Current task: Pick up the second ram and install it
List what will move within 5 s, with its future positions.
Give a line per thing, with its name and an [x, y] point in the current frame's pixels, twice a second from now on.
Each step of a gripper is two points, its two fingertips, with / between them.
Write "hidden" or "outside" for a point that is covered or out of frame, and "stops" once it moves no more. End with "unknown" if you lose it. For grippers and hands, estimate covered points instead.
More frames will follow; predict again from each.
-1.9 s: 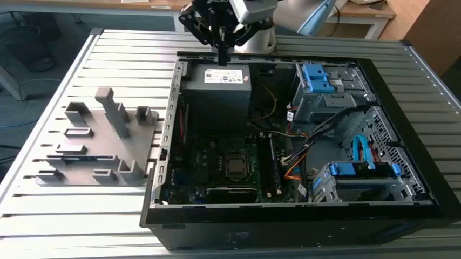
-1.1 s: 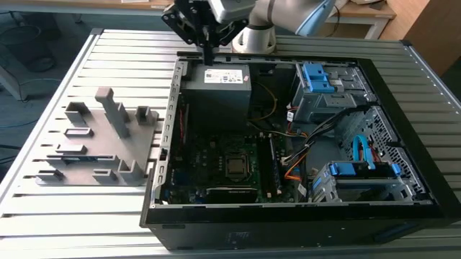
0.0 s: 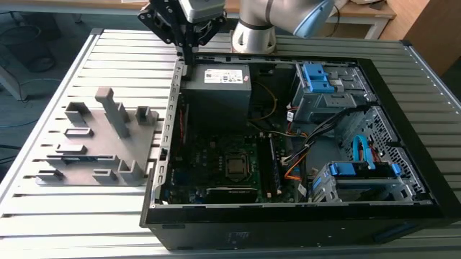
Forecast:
gripper: [191, 63]/[191, 63] [187, 63]/[187, 63] [182, 63]/[182, 63] [178, 63]/[178, 63] [172, 62]/[171, 62] [163, 62]/[163, 62] [157, 62]/[157, 62] [151, 62]/[151, 62] [146, 62]/[146, 62] [141, 62]/[141, 62] [136, 62]/[136, 62]

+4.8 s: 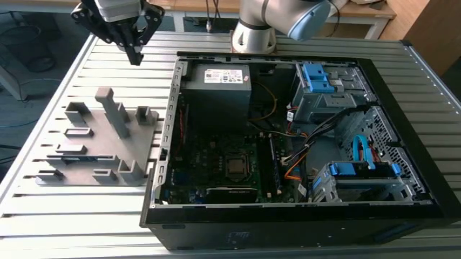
gripper: [138, 62]/[138, 62] [133, 62]/[133, 62] [127, 65]/[127, 65] [121, 71]/[121, 71] [112, 76]/[112, 76] [101, 79]/[101, 79] [91, 81]/[91, 81] [82, 82]/[82, 82] [75, 83]/[75, 83] [68, 85]/[68, 85] [62, 86]/[62, 86]

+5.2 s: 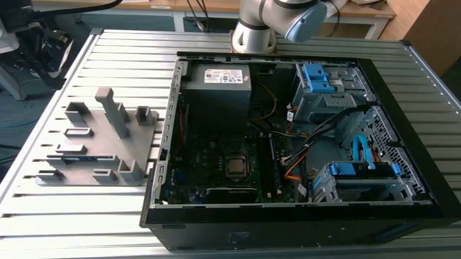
gripper: [60, 86]/[60, 86] [54, 87]/[54, 87] [50, 88]/[50, 88] [45, 89]/[45, 89] [41, 90]/[40, 90] [38, 93]/[38, 93] [38, 97]/[38, 97] [40, 101]/[40, 101] [43, 104]/[43, 104] [45, 107]/[45, 107] [47, 109]/[47, 109]

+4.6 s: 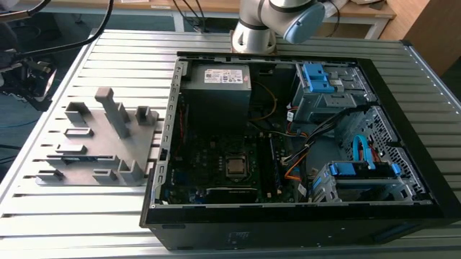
gripper: [46, 108]/[46, 108] [48, 110]/[47, 110] [49, 111]/[49, 111] [51, 114]/[51, 114] [53, 116]/[52, 116] [55, 118]/[55, 118] [57, 121]/[57, 121] [58, 127]/[58, 127] [62, 132]/[62, 132] [67, 135]/[67, 135] [70, 137]/[70, 137]

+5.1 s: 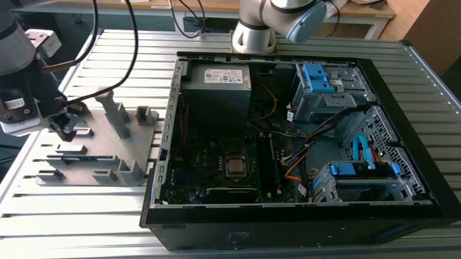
gripper: [70, 138]/[70, 138] [73, 140]/[73, 140] [75, 143]/[75, 143] [77, 145]/[77, 145] stops

